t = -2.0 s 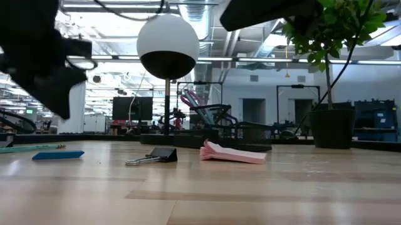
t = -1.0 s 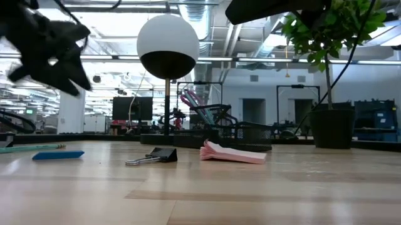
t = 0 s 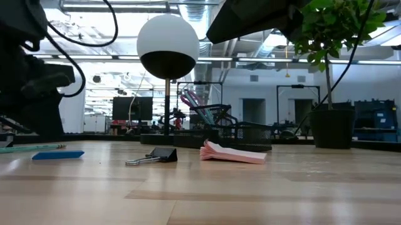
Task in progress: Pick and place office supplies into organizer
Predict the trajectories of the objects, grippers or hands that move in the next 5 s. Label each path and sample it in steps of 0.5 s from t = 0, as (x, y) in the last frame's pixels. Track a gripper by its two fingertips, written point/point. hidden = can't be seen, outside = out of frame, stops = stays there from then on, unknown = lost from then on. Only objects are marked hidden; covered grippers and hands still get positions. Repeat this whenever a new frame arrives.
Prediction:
green pencil: (30, 149) (30, 149) (28, 148) (29, 147) (37, 149) (44, 150) (52, 152) (56, 153) stops
robot's left gripper: (54, 139)/(62, 137) (48, 149)/(58, 150) (46, 150)/(54, 151) (54, 149)/(54, 149) (108, 119)/(108, 119) (103, 123)/(103, 123) (87, 150)/(90, 148) (79, 122)/(79, 119) (34, 128)/(32, 125) (23, 166)/(21, 166) (21, 167)/(19, 167)
robot's right gripper: (208, 47)/(208, 47) (208, 46)/(208, 46) (208, 46)/(208, 46) (209, 45)/(209, 45) (210, 45)/(210, 45) (216, 42)/(216, 42) (219, 40)/(219, 40) (219, 40)/(219, 40) (218, 41)/(218, 41) (216, 40)/(216, 40) (214, 42)/(214, 42)

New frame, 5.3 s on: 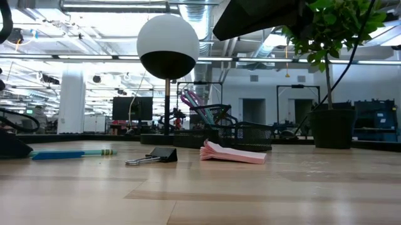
green pencil: (56, 153) (56, 153) (56, 153) (56, 153) (56, 153) (58, 153) (56, 153) (61, 153) (64, 153) (72, 121) (81, 86)
robot's left gripper: (25, 168)/(23, 169) (27, 168)/(24, 168) (28, 166)/(25, 168) (29, 165)/(26, 166) (26, 167)/(26, 168) (33, 158)/(33, 158) (32, 156)/(32, 156) (38, 165)/(38, 165) (48, 166)/(48, 166) (49, 146)/(49, 146) (92, 107)/(92, 107)
robot's right gripper: (215, 44)/(215, 44) (214, 50)/(214, 50) (205, 91)/(205, 91) (193, 98)/(193, 98) (180, 85)/(180, 85) (142, 13)/(142, 13) (139, 3)/(139, 3) (136, 2)/(136, 2) (136, 3)/(136, 3) (129, 31)/(129, 31) (145, 35)/(149, 39)

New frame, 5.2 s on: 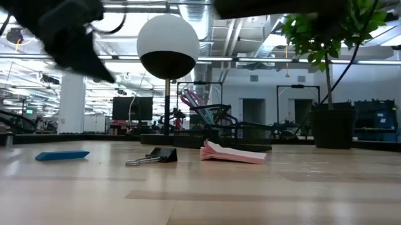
green pencil: (85, 70) (161, 53) (178, 68) (193, 84) (198, 104) (200, 112) stops
translucent purple pen: hidden hidden hidden hidden hidden hidden hidden hidden hidden (3, 166) (74, 171)
robot's left gripper: (115, 82)/(116, 82) (167, 55)/(167, 55) (193, 76)/(193, 76) (195, 85)/(195, 85) (196, 101)/(197, 101) (204, 95)/(205, 95) (193, 18)/(195, 14) outside outside stops
robot's right gripper: (210, 24)/(211, 25) (286, 21)/(286, 21) (338, 10)/(338, 10) outside outside (382, 2)/(381, 2) (329, 20)/(329, 20) (65, 62)/(93, 83) outside outside (6, 185)/(42, 178)

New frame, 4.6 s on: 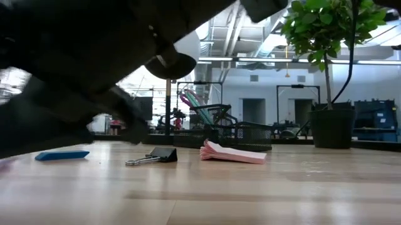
translucent purple pen: (3, 166) (91, 172) (166, 166) stops
blue eraser: (62, 156) hidden (73, 155) stops
robot's right gripper: outside (19, 191)/(55, 182) (120, 104)/(139, 95) (254, 34)/(259, 30) outside (186, 81)/(192, 89) (163, 123)/(171, 122) (206, 104)/(209, 110) (206, 126)/(208, 129) (206, 149)/(209, 151) (179, 187)/(185, 183)

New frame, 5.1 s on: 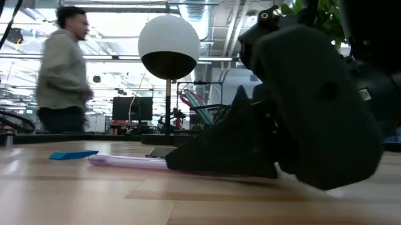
translucent purple pen: (166, 165) (165, 165) (169, 164) (172, 163) (189, 120) (211, 62) (226, 33) (228, 62) (219, 85) (215, 98) (210, 107)
robot's right gripper: (178, 194)/(184, 190) (183, 204)/(190, 199) (190, 210)/(195, 205) (192, 206)/(194, 204) (190, 161)/(192, 160) (206, 32)/(208, 33) (228, 38)/(230, 39) (229, 59)/(231, 59) (220, 81)/(221, 80) (217, 84)/(218, 83) (211, 85)/(214, 82)

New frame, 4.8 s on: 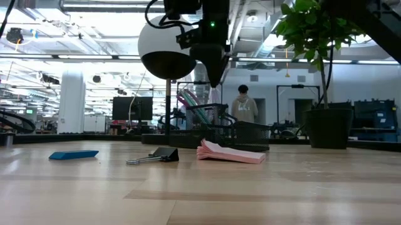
translucent purple pen: (213, 105) (205, 110) (202, 112) stops
robot's left gripper: outside outside outside outside (42, 42)/(45, 39) outside outside outside outside outside outside
robot's right gripper: (214, 89)/(216, 87) (206, 58)/(210, 56) outside outside outside outside outside outside outside outside outside

